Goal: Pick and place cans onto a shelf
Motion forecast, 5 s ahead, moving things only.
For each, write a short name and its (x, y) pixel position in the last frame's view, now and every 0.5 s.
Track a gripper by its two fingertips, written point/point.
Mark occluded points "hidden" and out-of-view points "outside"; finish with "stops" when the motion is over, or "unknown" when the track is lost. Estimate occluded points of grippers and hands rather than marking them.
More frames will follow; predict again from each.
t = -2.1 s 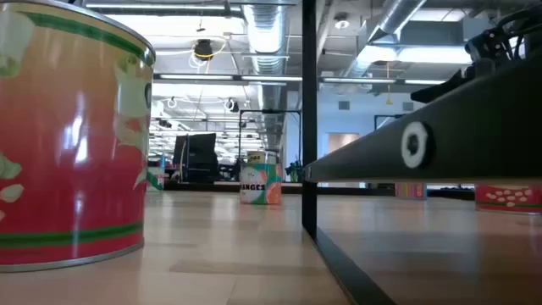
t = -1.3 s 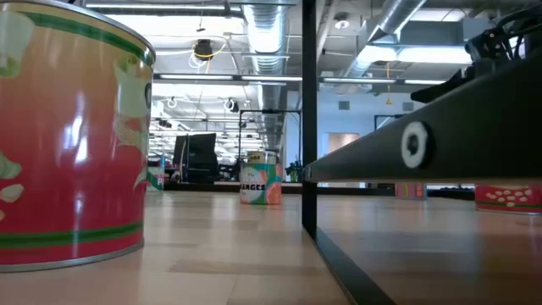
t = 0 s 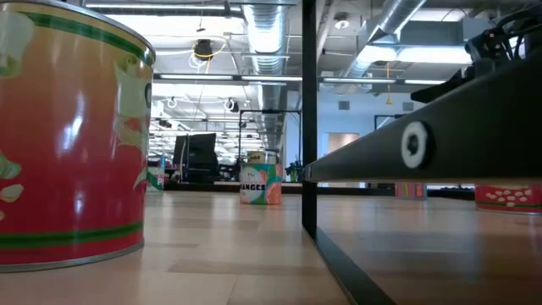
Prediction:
robot's right gripper: (413, 96)/(413, 96) (413, 78)/(413, 79) (404, 69)/(404, 69) (454, 73)/(453, 75) (508, 112)/(511, 109) (488, 142)/(493, 139) (486, 142)/(490, 141) (487, 135)/(493, 132) (496, 142)/(496, 141) outside outside

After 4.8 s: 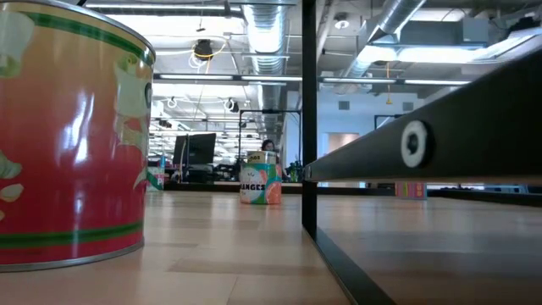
small green and pink can: (152, 178) (152, 178) (152, 178) (152, 178) (152, 178) (152, 178) (152, 178) (152, 178) (152, 178) (160, 171) (182, 149)
robot's left gripper: (158, 88)/(158, 88) (158, 88)/(158, 88) (158, 87)/(158, 87) (158, 87)/(158, 87) (157, 85)/(157, 85) (155, 80)/(155, 80) (157, 90)/(157, 90) (160, 127)/(160, 127) (166, 148)/(170, 151) (165, 165)/(168, 168) (189, 129)/(189, 129)
robot's right gripper: outside outside outside outside outside (349, 85)/(349, 86) (325, 109)/(325, 109) (321, 116)/(321, 117) (325, 120)/(325, 120) (324, 119)/(324, 119) (344, 94)/(344, 94)

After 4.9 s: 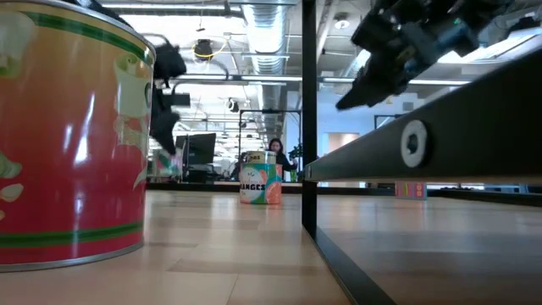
small green and pink can: (168, 164) (238, 92) (296, 136) (317, 159) (325, 182) (329, 186) (324, 186) (321, 186) (324, 186) (384, 120) hidden
robot's left gripper: (181, 143)/(181, 143) (243, 72)/(243, 72) (303, 115)/(303, 115) (321, 148)/(321, 148) (326, 159)/(326, 159) (320, 109)/(320, 107) (278, 70)/(278, 70) (223, 70)/(223, 70) (216, 71)/(216, 71) (215, 77)/(215, 77) (215, 77)/(215, 77)
robot's right gripper: (337, 101)/(337, 102) (366, 84)/(366, 84) (369, 81)/(369, 81) (371, 86)/(371, 86) (372, 89)/(372, 89) (375, 91)/(373, 94) (368, 106)/(368, 107) (341, 132)/(339, 134) (332, 172)/(329, 170) (379, 111)/(379, 111) outside

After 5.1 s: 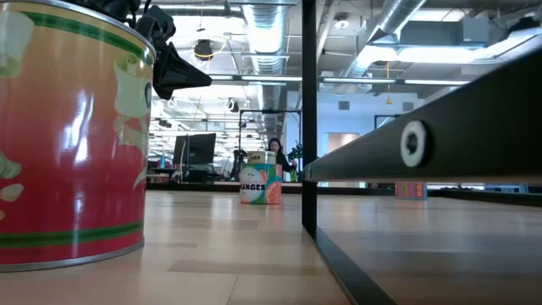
robot's left gripper: (215, 77)/(215, 77) (215, 77)/(215, 77) (214, 79)/(214, 79) (212, 78)/(212, 78) (212, 78)/(212, 78) (212, 78)/(212, 78) (213, 78)/(213, 78) (207, 65)/(207, 65) (175, 60)/(175, 60) (115, 94)/(114, 94) (92, 124)/(90, 127)
robot's right gripper: outside outside outside outside outside outside outside outside outside (365, 44)/(365, 44) (356, 57)/(355, 57)

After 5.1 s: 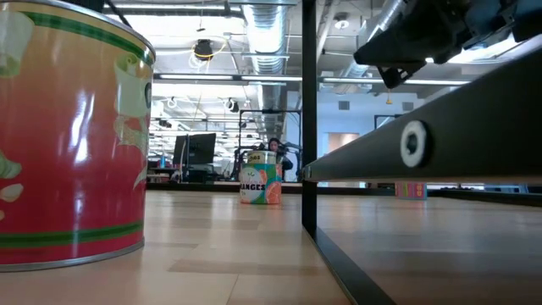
tall yellow and blue can: hidden hidden (286, 116) (324, 158) (335, 169) (333, 169) (333, 169) (331, 169) stops
robot's left gripper: (89, 129)/(86, 133) (104, 115)/(104, 115) (229, 57)/(229, 57) (315, 117)/(315, 117) (331, 126)/(330, 126) (330, 99)/(329, 98) (294, 48)/(294, 47) (215, 35)/(215, 34) (187, 55)/(187, 55) (173, 70)/(173, 70) (173, 81)/(173, 81)
robot's right gripper: (355, 56)/(355, 57) (361, 49)/(361, 49) (392, 32)/(392, 33) (428, 38)/(427, 38) (431, 44)/(430, 45) (417, 54)/(414, 57) (392, 70)/(390, 73) (350, 88)/(345, 92) (349, 138)/(341, 136) (355, 111)/(350, 112) (323, 101)/(323, 101)

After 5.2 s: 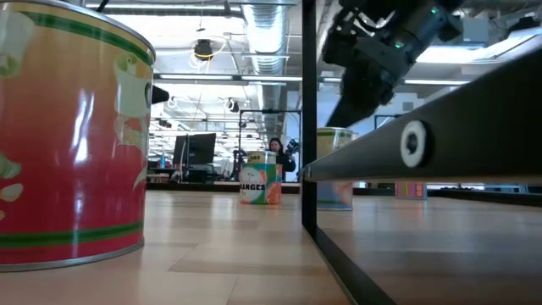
tall yellow and blue can: (328, 169) (347, 169) (363, 169) (362, 169) (367, 163) (410, 111) (478, 24) hidden hidden hidden hidden
robot's left gripper: (174, 93)/(173, 93) (172, 101)/(172, 100) (173, 101)/(172, 101) (173, 102)/(173, 102) (172, 106)/(172, 106) (173, 107)/(173, 107) (172, 113)/(171, 113) (169, 120)/(169, 119) stops
robot's right gripper: (324, 135)/(324, 135) (357, 133)/(357, 133) (369, 100)/(366, 105) (383, 130)/(372, 130) (374, 145)/(370, 143) (394, 75)/(394, 75) outside outside outside outside outside

